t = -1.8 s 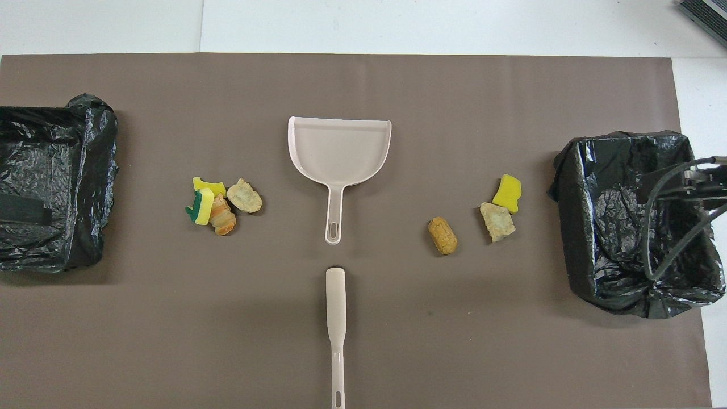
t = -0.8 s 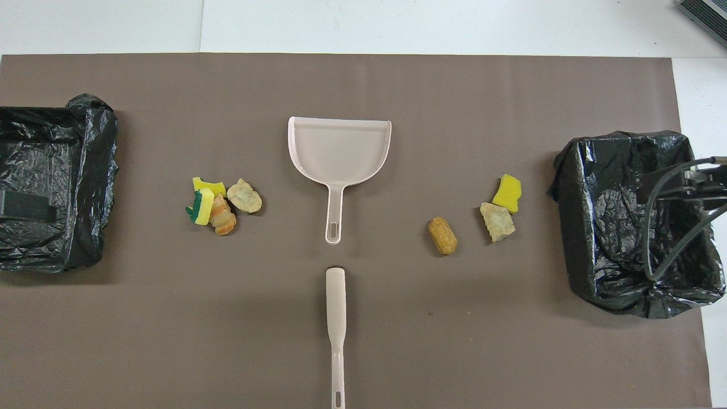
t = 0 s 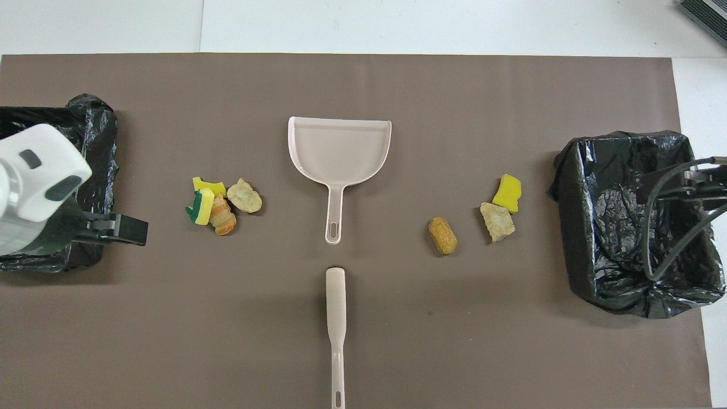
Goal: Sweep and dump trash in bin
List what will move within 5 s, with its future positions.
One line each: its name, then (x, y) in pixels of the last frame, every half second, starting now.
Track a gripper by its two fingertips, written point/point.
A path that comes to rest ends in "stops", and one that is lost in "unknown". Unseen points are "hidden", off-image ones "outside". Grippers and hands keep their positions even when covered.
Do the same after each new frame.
beige hand brush: (336, 329) (336, 329) (336, 329) (336, 329) (336, 329) (336, 329) (330, 325) (282, 304) (198, 261) (139, 207) (147, 186)
robot's left gripper: (161, 245)/(98, 241) (247, 283)/(190, 279) (300, 311)/(247, 308) (349, 354)/(303, 353) (355, 358)/(311, 357) (358, 373)/(322, 370) (340, 372)/(327, 371) (301, 347)/(287, 347) (196, 307)/(181, 308) (142, 242)/(128, 242) (146, 226)/(132, 226)
robot's right gripper: (704, 202)/(641, 196) (704, 202)/(641, 196) (703, 203)/(640, 197) (703, 205)/(640, 200) (702, 206)/(640, 201) (702, 206)/(639, 201) (700, 207)/(638, 201) (670, 194)/(609, 193) (553, 180)/(497, 179) (435, 186)/(387, 181) (370, 206)/(327, 198)

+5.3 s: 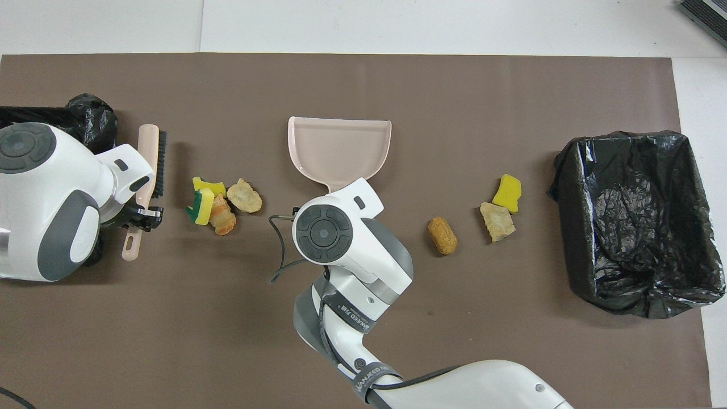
pale pink dustpan: (338, 157) (338, 157) (339, 157) (340, 155) (359, 167) (382, 194) (382, 208) (366, 212) (354, 214) (348, 214) (344, 214)
beige hand brush: (145, 183) (142, 184) (142, 182) (143, 182) (153, 196) (179, 220) (211, 232) (261, 248) (304, 265) (306, 270) (261, 225)
small yellow sponge piece: (209, 187) (209, 187) (209, 187) (209, 187) (209, 187) (217, 189) (235, 194) (282, 207) (330, 215) (332, 209) (329, 208)
yellow and green sponge piece: (201, 207) (201, 207) (201, 207) (201, 207) (201, 207) (213, 209) (236, 214) (286, 228) (324, 232) (331, 240) (324, 244)
orange striped croissant piece: (223, 216) (223, 216) (223, 216) (223, 216) (223, 216) (233, 218) (254, 223) (302, 237) (345, 240) (349, 237) (348, 234)
pale croissant piece: (244, 197) (244, 197) (244, 197) (244, 197) (244, 197) (252, 196) (268, 196) (311, 198) (309, 190) stops
robot's left gripper: (146, 225)/(132, 224) (141, 225)/(127, 225) (141, 223)/(128, 222) (142, 223)/(129, 223) (155, 240)/(142, 239) (178, 261)/(165, 263) (231, 272)/(219, 274) (283, 287)/(272, 288) (320, 302)/(309, 304) (315, 309)/(302, 310) (263, 258)/(251, 260)
robot's right gripper: (353, 220)/(312, 213) (350, 219)/(319, 216) (346, 219)/(327, 217) (356, 215)/(342, 218) (421, 213)/(408, 224) (464, 193)/(461, 208) (450, 196)/(450, 211) (431, 203)/(431, 217) (420, 205)/(420, 219) (414, 208)/(414, 222) (415, 207)/(414, 221)

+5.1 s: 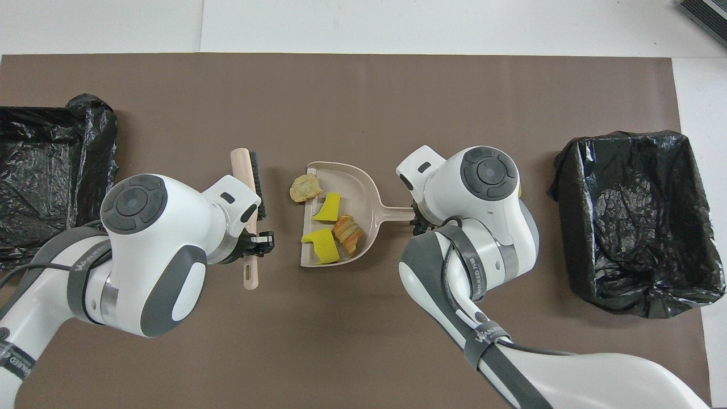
pale pink dustpan: (343, 215) (343, 215) (343, 215) (345, 212) (375, 190) (447, 158) (497, 149) (600, 170) (685, 201) (706, 219) (712, 224)
beige hand brush: (248, 210) (278, 217) (301, 234) (257, 227) (229, 259) (279, 281) (322, 289) (343, 301) (352, 311) stops
small yellow sponge piece: (328, 208) (328, 208) (337, 206) (342, 202) (368, 180) (439, 148) (489, 139) (590, 159) (667, 189) (657, 206) (633, 211)
yellow and green sponge piece: (321, 244) (321, 244) (331, 246) (333, 243) (360, 222) (431, 192) (478, 184) (578, 204) (655, 233) (645, 244) (622, 241)
orange striped croissant piece: (348, 234) (348, 234) (354, 233) (358, 230) (385, 210) (456, 180) (504, 172) (606, 193) (685, 223) (672, 239) (642, 245)
pale croissant piece: (304, 187) (306, 187) (324, 193) (330, 192) (356, 170) (427, 136) (477, 123) (577, 142) (653, 172) (636, 185) (602, 186)
robot's left gripper: (260, 247)/(248, 249) (288, 255)/(276, 255) (311, 275)/(299, 275) (261, 260)/(247, 261) (226, 302)/(211, 303) (278, 332)/(263, 331) (345, 331)/(332, 331) (353, 344)/(340, 343) (355, 355)/(343, 354) stops
robot's right gripper: (415, 207)/(414, 221) (415, 207)/(414, 221) (415, 207)/(414, 221) (416, 206)/(415, 220) (445, 179)/(445, 194) (529, 146)/(529, 161) (616, 135)/(616, 152) outside outside outside outside

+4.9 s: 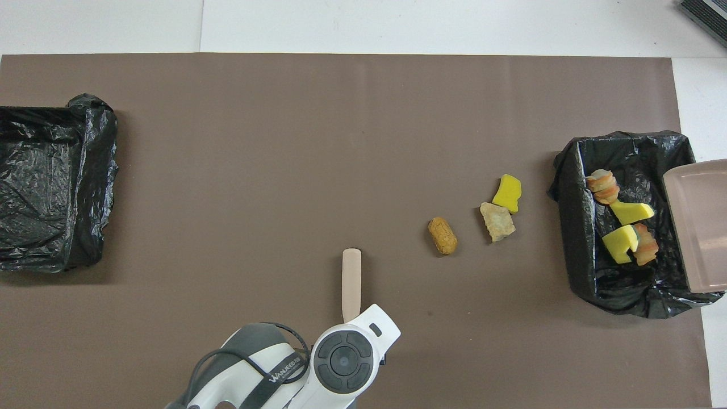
pale pink dustpan: (713, 226) (699, 213) (619, 173) (512, 145) (436, 124) (371, 124) (350, 124) stops
robot's left gripper: (356, 352)/(343, 352) (369, 352)/(328, 350) (357, 325)/(312, 326) (292, 264)/(243, 273) (193, 236)/(143, 244) (138, 216)/(86, 221) (125, 163)/(72, 169) (163, 144)/(109, 147) (193, 147)/(141, 153) (225, 153)/(174, 158) (298, 146)/(253, 151)
robot's right gripper: outside outside outside (585, 174)/(576, 187) (488, 162)/(475, 170) (385, 180)/(371, 182) (366, 181)/(334, 182) (371, 225)/(327, 225) (380, 309)/(336, 308) (382, 350)/(342, 346) (372, 353)/(343, 350)

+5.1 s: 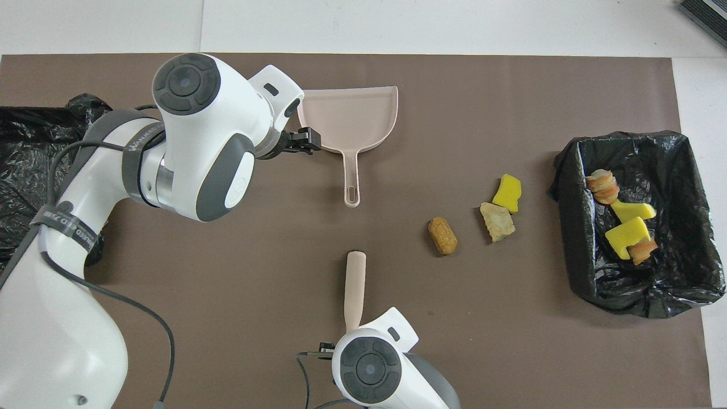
pale pink dustpan: (348, 124) (348, 124) (348, 124) (348, 124) (346, 123) (335, 125) (312, 153) (287, 201) (276, 264) (273, 262) (288, 262)
beige hand brush: (353, 316) (356, 316) (380, 312) (445, 290) (517, 258) (541, 241) (511, 244) (479, 250) (496, 249) (475, 259) (464, 262)
yellow sponge chunk: (508, 193) (508, 193) (508, 193) (508, 193) (508, 193) (508, 193) (483, 197) (449, 204) (433, 211) stops
pale bread chunk: (496, 222) (496, 222) (496, 222) (496, 222) (496, 222) (496, 222) (474, 227) (441, 236) (427, 243) stops
brown nugget: (443, 235) (443, 235) (443, 235) (443, 235) (443, 235) (443, 235) (435, 238) (422, 244) (409, 255) stops
robot's left gripper: (308, 148)/(264, 152) (363, 179)/(321, 181) (363, 177)/(326, 181) (365, 182)/(338, 185) (359, 182)/(345, 184) (337, 178)/(323, 180) (307, 214)/(292, 210) (234, 260)/(222, 251) (213, 322)/(204, 310) (209, 318)/(200, 307) (212, 309)/(202, 297)
robot's right gripper: (372, 353)/(343, 350) (364, 357)/(347, 355) (374, 358)/(361, 356) (451, 333)/(438, 330) (527, 297)/(513, 296) (565, 279)/(551, 280) (542, 278)/(529, 279) (486, 292)/(474, 294) (516, 288)/(503, 290) (492, 297)/(481, 299) (471, 301)/(459, 302)

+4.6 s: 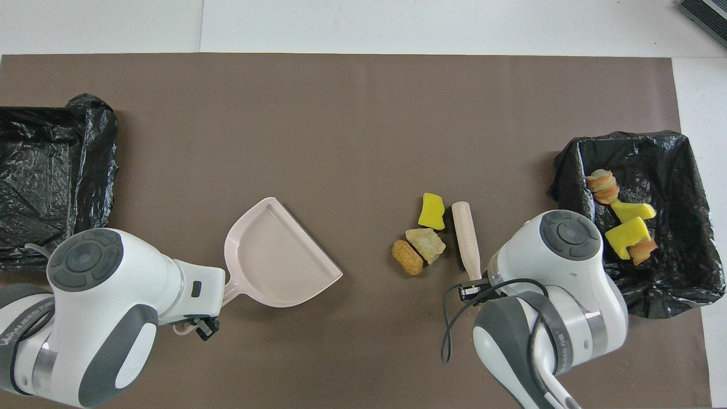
pale pink dustpan: (273, 260) (291, 262) (308, 264) (310, 274) (314, 272) (317, 270) (317, 268) (317, 267) (307, 250) (272, 221) (184, 195)
beige hand brush: (470, 261) (463, 262) (457, 262) (457, 262) (444, 265) (394, 273) (349, 287) (385, 291) (411, 286) (392, 294) (362, 321)
yellow sponge chunk: (432, 211) (430, 211) (428, 211) (428, 211) (415, 211) (371, 216) (329, 224) (329, 225) (316, 207) (277, 175) (190, 145)
pale bread chunk: (426, 244) (425, 244) (425, 244) (425, 244) (414, 246) (364, 251) (314, 258) (314, 258) (303, 241) (269, 215) (184, 190)
brown nugget: (408, 257) (408, 257) (408, 257) (408, 257) (398, 259) (357, 277) (320, 299) (322, 300) (315, 282) (285, 255) (201, 233)
robot's left gripper: (210, 316)/(200, 305) (214, 306)/(204, 294) (228, 296)/(224, 281) (229, 300)/(226, 284) (240, 302)/(236, 287) (244, 299)/(240, 284) (244, 299)/(240, 284) (244, 298)/(240, 284) (237, 289)/(232, 275) (213, 270)/(206, 256) (103, 255)/(96, 241)
robot's right gripper: (486, 298)/(475, 300) (471, 301)/(459, 302) (470, 301)/(459, 302) (470, 302)/(458, 303) (465, 302)/(453, 304) (403, 314)/(391, 316) (353, 329)/(341, 331) (396, 344)/(383, 346) (431, 336)/(417, 338) (413, 334)/(400, 335) (365, 373)/(353, 373)

